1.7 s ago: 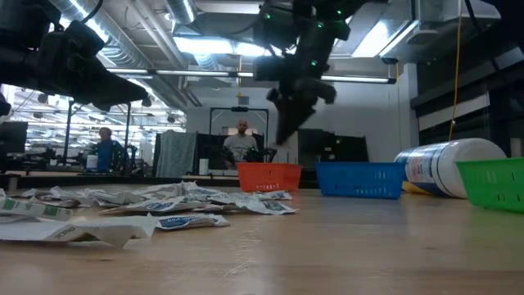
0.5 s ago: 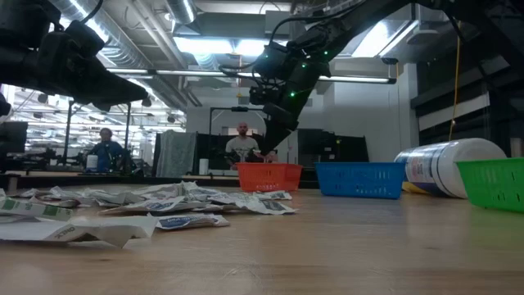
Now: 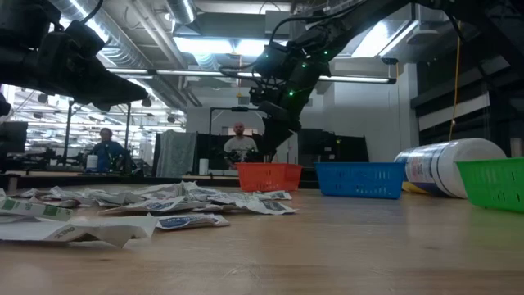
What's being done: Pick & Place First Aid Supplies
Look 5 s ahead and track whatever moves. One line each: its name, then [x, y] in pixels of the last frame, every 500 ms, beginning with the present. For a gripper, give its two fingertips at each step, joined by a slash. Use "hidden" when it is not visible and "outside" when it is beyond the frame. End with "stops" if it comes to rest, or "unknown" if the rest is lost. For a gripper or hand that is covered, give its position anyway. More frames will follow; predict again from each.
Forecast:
white printed packet: [272, 196] [272, 196] [272, 196] [272, 196] [272, 196] [269, 196] [267, 195] [273, 181] [276, 154] [273, 136] [271, 136]
robot's right gripper: [263, 155]/[266, 155] [254, 147]/[257, 147] [240, 134]/[241, 134] [254, 162]/[253, 161] [258, 179]/[256, 178] [272, 197]/[270, 194] [270, 202]/[270, 201] [279, 196]/[279, 196] [278, 146]/[278, 146] [274, 138]/[274, 138] [273, 147]/[273, 147]

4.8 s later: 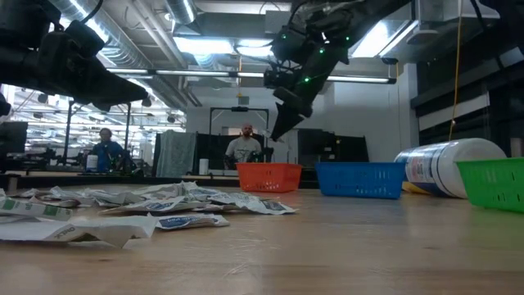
white printed packet: [264, 206] [264, 206] [264, 206] [264, 206] [264, 206] [264, 206] [264, 206] [264, 206] [264, 206] [263, 206] [262, 177]
robot's right gripper: [274, 139]/[274, 139] [274, 154]/[274, 154] [275, 153]/[276, 153] [273, 153]/[279, 153] [259, 136]/[264, 137] [238, 120]/[241, 122] [226, 116]/[226, 117] [260, 159]/[255, 161] [272, 201]/[267, 199] [265, 209]/[261, 206] [265, 208]/[265, 207]

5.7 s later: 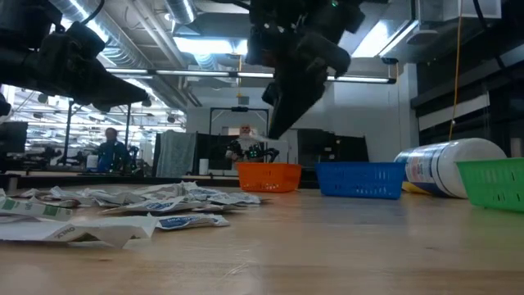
white printed packet: [261, 138] [263, 123] [264, 133] [270, 136] [273, 138] hidden hidden hidden hidden hidden hidden
robot's right gripper: [268, 136]/[267, 136] [275, 127]/[274, 127] [277, 133]/[277, 133] [285, 136]/[285, 137] [284, 137]/[286, 137] [282, 136]/[286, 137] [274, 132]/[277, 134] [276, 158]/[279, 159] [263, 164]/[261, 163] [250, 182]/[246, 175] [260, 196]/[255, 189]

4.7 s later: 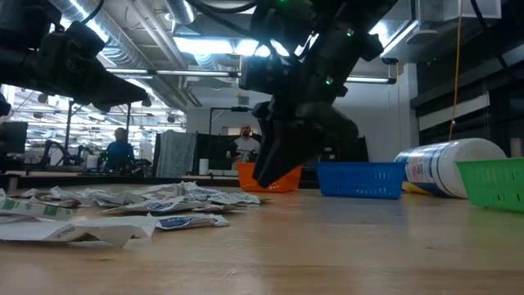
wrapped adhesive bandage: [255, 198] [255, 198] [254, 196] [253, 196] [255, 188] [256, 169] [289, 142] [318, 129] hidden hidden hidden
robot's right gripper: [256, 185]/[251, 178] [259, 202]/[255, 194] [258, 198]/[258, 198] [258, 198]/[257, 198] [256, 183]/[256, 183] [268, 143]/[268, 143] [300, 111]/[300, 111] [327, 116]/[327, 116] [353, 119]/[353, 119] [363, 168]/[363, 168] [352, 164]/[352, 163]

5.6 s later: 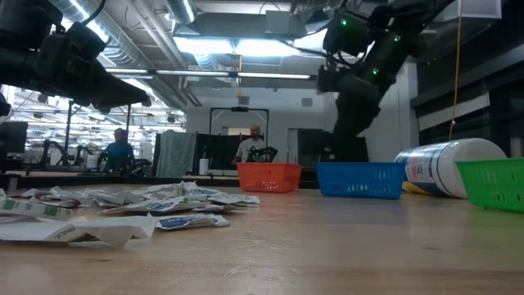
long white bandage wrapper: [164, 192] [164, 192] [164, 192] [164, 192] [164, 192] [164, 192] [166, 194] [178, 194] [189, 193] [210, 176] [250, 139]
crumpled white packet: [203, 192] [203, 192] [203, 192] [203, 192] [203, 192] [203, 192] [207, 194] [218, 194] [220, 194] [214, 192] [213, 192]
white and blue packet: [234, 199] [234, 199] [234, 199] [234, 199] [234, 199] [235, 199] [239, 199] [246, 197] stops
robot's right gripper: [326, 150]/[328, 152] [298, 119]/[298, 122] [274, 106]/[276, 110] [237, 144]/[238, 143] [188, 155]/[190, 150] [156, 166]/[159, 162] [169, 188]/[173, 182] [190, 200]/[193, 197] [196, 204]/[196, 204] [216, 170]/[216, 170] [266, 134]/[266, 134]

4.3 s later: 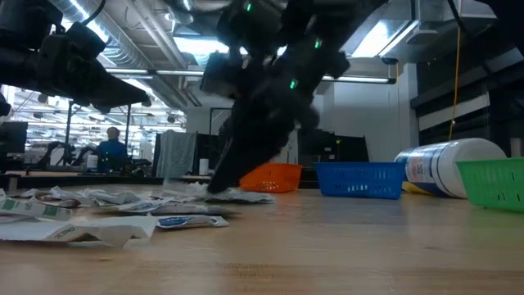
long white bandage wrapper: [197, 190] [235, 147] [280, 124] [312, 135] [340, 144] hidden hidden hidden hidden hidden hidden
robot's right gripper: [205, 184]/[205, 184] [246, 142]/[246, 142] [293, 120]/[293, 120] [327, 133]/[327, 133] [360, 142]/[360, 142] [359, 149]/[360, 149] [349, 144]/[354, 146] [315, 118]/[321, 124] [285, 129]/[287, 134] [235, 152]/[236, 151] [207, 175]/[210, 170]

